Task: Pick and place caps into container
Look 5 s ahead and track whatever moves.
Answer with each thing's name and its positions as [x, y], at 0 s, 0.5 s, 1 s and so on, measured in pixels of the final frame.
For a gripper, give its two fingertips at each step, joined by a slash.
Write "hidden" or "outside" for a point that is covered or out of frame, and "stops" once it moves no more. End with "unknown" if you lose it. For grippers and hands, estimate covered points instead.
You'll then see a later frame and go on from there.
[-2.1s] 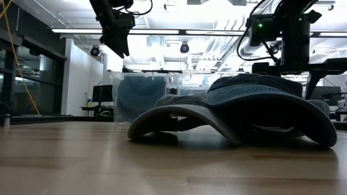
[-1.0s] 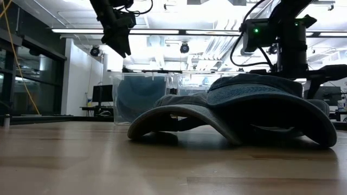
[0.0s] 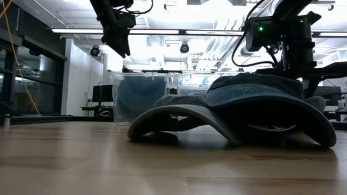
gray baseball cap: [289, 114] [296, 111] [308, 103] [314, 95] [320, 84] [289, 60] [251, 38] [218, 38] [202, 49] [198, 63] [196, 75]
robot's left gripper: [125, 58]/[129, 56] [122, 58]/[126, 57] [122, 58]/[126, 57] [122, 58]/[127, 56] [122, 59]/[127, 55] [117, 57]/[123, 53] [108, 51]/[116, 46] [109, 51]/[117, 46] [110, 50]/[118, 45] [110, 50]/[118, 45] [107, 51]/[116, 47]
robot's right gripper: [304, 111]/[305, 111] [305, 107]/[306, 107] [310, 93]/[311, 93] [322, 84]/[323, 84] [315, 71]/[316, 71] [297, 42]/[298, 43] [266, 25]/[267, 25] [233, 32]/[233, 32] [217, 51]/[217, 52] [213, 62]/[214, 62] [214, 67]/[215, 68]

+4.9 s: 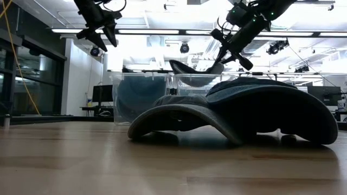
gray baseball cap: [196, 74] [197, 79] [198, 84] [199, 89] [200, 91] [200, 91] [200, 91] [200, 91] [201, 92] stops
robot's right gripper: [213, 66]/[213, 67] [215, 68]/[215, 68] [213, 66]/[218, 70] [206, 58]/[214, 68] [212, 63]/[220, 71] [220, 53]/[227, 60] [229, 38]/[237, 47] [239, 31]/[246, 39] [247, 27]/[251, 36] [272, 39]/[268, 44] [289, 5]/[276, 20]

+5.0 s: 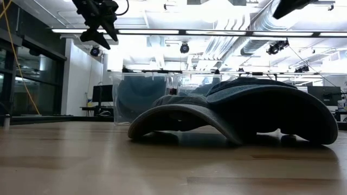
gray baseball cap: [201, 94] [201, 94] [201, 94] [201, 94] [201, 94] [201, 94] [201, 100] [202, 105] stops
blue denim cap: [270, 109] [270, 109] [270, 109] [270, 109] [270, 109] [270, 109] [270, 109] [274, 104] [281, 87] [260, 55] [230, 23]
faded gray cap: [192, 118] [192, 118] [192, 118] [192, 118] [192, 118] [192, 118] [193, 118] [197, 118] [200, 117] stops
robot's left gripper: [110, 49]/[117, 41] [106, 50]/[114, 42] [103, 51]/[110, 43] stops
robot's right gripper: [289, 5]/[276, 20] [309, 31]/[288, 41] [267, 56]/[266, 64] [262, 66]/[260, 74] [260, 80]/[258, 88] [260, 82]/[258, 87] [260, 83]/[259, 85] [261, 84]/[261, 84] [269, 64]/[269, 64] [263, 38]/[263, 38] [225, 6]/[225, 6]

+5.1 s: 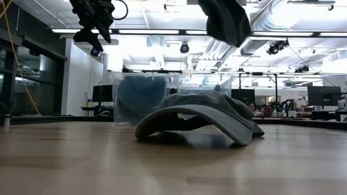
blue denim cap: [225, 17] [211, 10] [207, 2] [212, 1] hidden hidden hidden hidden hidden hidden hidden
robot's left gripper: [102, 51]/[110, 43] [127, 34]/[131, 22] [151, 13]/outside outside outside outside outside outside outside outside outside
robot's right gripper: [223, 0]/[223, 0] outside outside outside outside outside outside outside outside outside outside

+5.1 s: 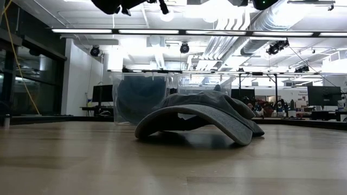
blue denim cap: hidden hidden [173, 19] [167, 37] [159, 58] [149, 65] [144, 77] [146, 87] stops
robot's left gripper: outside outside [167, 19]/[167, 18] [157, 45]/[157, 44] [150, 56]/[151, 55] [138, 61]/[139, 60] [131, 69]/[132, 69] [134, 79]/[134, 79] [134, 81]/[137, 80] [134, 82]/[139, 80] [128, 65]/[140, 63]
robot's right gripper: outside outside outside outside outside/[228, 6] [225, 7]/[228, 17] stops

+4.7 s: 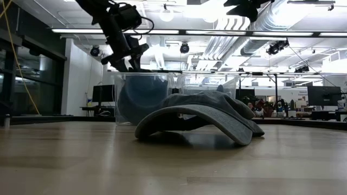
robot's left gripper: [131, 78]/[140, 76] [128, 57]/[141, 54] [135, 50]/[138, 48] [137, 47]/[137, 47] [135, 54]/[135, 54] [126, 63]/[126, 63] [135, 76]/[135, 76] [144, 92]/[144, 92] [146, 99]/[146, 99] [145, 99]/[145, 99] [148, 96]/[148, 96]
robot's right gripper: [224, 6]/[226, 13] [225, 8]/[226, 15] [226, 10]/[227, 17] [230, 12]/[231, 19] [237, 2]/[234, 13] [245, 16]/[241, 35] [252, 68]/[253, 83] [248, 87]/[252, 104] [229, 93]/[236, 113] [225, 89]/[229, 111] [221, 86]/[225, 108]

